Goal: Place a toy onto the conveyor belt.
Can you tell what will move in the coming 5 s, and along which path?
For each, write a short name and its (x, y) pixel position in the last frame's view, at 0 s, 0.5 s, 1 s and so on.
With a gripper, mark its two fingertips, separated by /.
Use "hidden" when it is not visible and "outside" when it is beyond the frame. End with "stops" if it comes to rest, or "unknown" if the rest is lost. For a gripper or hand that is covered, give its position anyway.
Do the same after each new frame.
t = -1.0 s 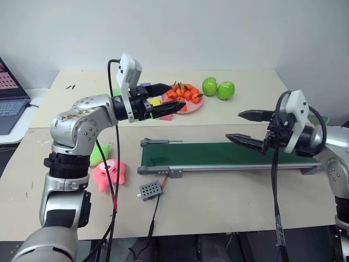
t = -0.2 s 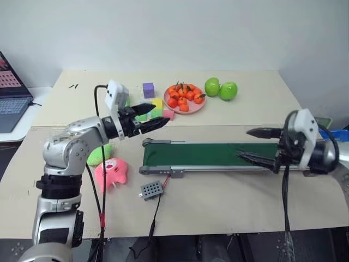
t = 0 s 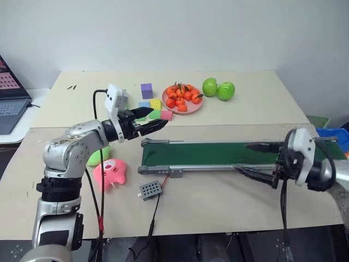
pink plush toy: (110, 174) (110, 174) (110, 174) (110, 174) (110, 174) (112, 174) (121, 160) (135, 107) (155, 125) (174, 142) (196, 156)
left gripper: (154, 109)/(168, 121) (136, 108)/(153, 120) (105, 135)/(119, 140) (102, 150)/(116, 159) (107, 165)/(122, 178) (108, 165)/(116, 169) (116, 154)/(122, 155) (129, 102)/(136, 103) (144, 109)/(152, 118) (160, 116)/(168, 132) (173, 114)/(182, 135)
right gripper: (244, 145)/(234, 167) (238, 154)/(228, 176) (234, 152)/(225, 174) (229, 151)/(221, 173) (226, 150)/(218, 171) (231, 149)/(222, 171) (232, 147)/(224, 169) (233, 146)/(225, 168) (236, 145)/(227, 167) (239, 144)/(229, 166) (241, 143)/(230, 165)

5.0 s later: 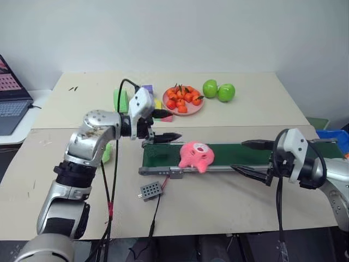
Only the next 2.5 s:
pink plush toy: (196, 156) (229, 155) (248, 155) hidden (330, 151) (335, 151)
left gripper: (173, 114)/(182, 135) (158, 122)/(166, 142) (152, 125)/(161, 144) (153, 121)/(164, 139) stops
right gripper: (241, 143)/(230, 165) (242, 144)/(232, 167) (242, 141)/(233, 164) (239, 136)/(231, 159) stops

